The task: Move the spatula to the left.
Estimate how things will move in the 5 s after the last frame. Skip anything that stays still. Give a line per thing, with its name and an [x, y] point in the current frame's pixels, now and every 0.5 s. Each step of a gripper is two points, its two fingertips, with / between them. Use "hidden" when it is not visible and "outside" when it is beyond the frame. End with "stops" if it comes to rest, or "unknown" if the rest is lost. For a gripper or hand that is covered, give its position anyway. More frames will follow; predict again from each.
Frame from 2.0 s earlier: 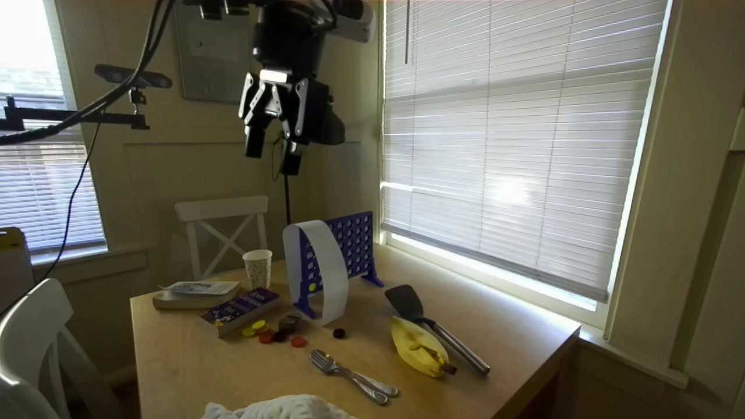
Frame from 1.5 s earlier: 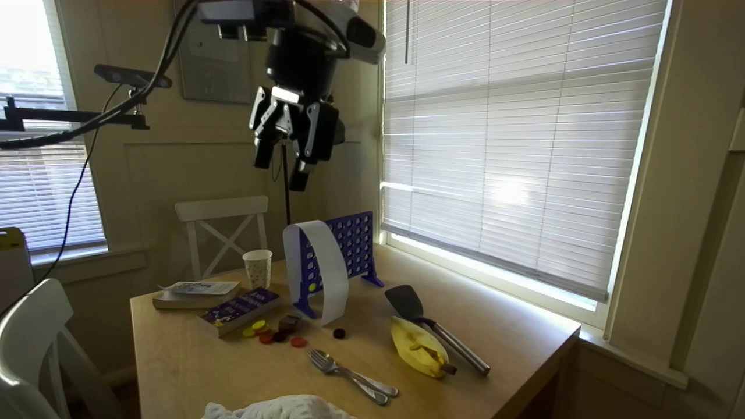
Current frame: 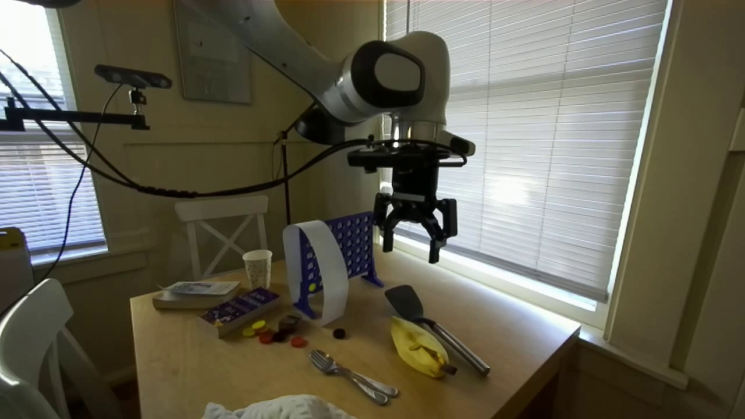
gripper: [433, 262]/[391, 253] [435, 262]/[392, 252] [454, 288]/[412, 278] [467, 306]/[427, 304] [475, 323]/[435, 322] [476, 325]/[437, 326] [469, 334]/[433, 340] [464, 334]/[432, 344] [466, 331]/[435, 342] stops

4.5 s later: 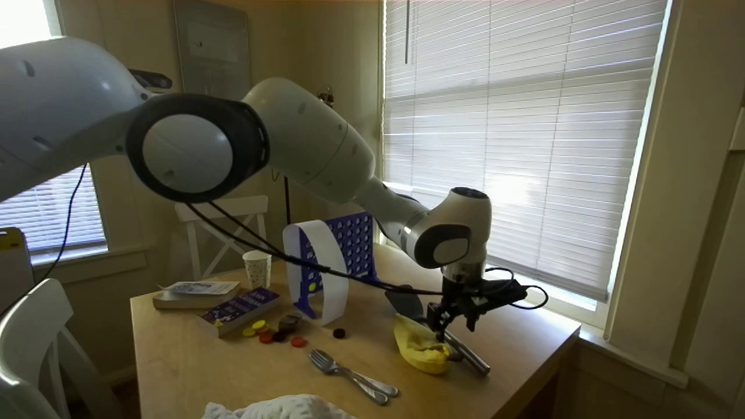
black spatula with metal handle: [435, 328] [435, 328] [435, 328] [436, 328] [440, 326] [453, 313] [447, 308] [427, 324] [380, 353] hidden hidden
gripper: [469, 331]/[441, 342] [468, 333]/[438, 341] [476, 323]/[446, 330] [478, 337]/[449, 344] [470, 346]/[455, 350] [474, 334]/[466, 336] [469, 329]/[460, 331] [452, 349]/[442, 350] [398, 393]/[386, 392] [357, 411]/[345, 411] [346, 386]/[312, 389]

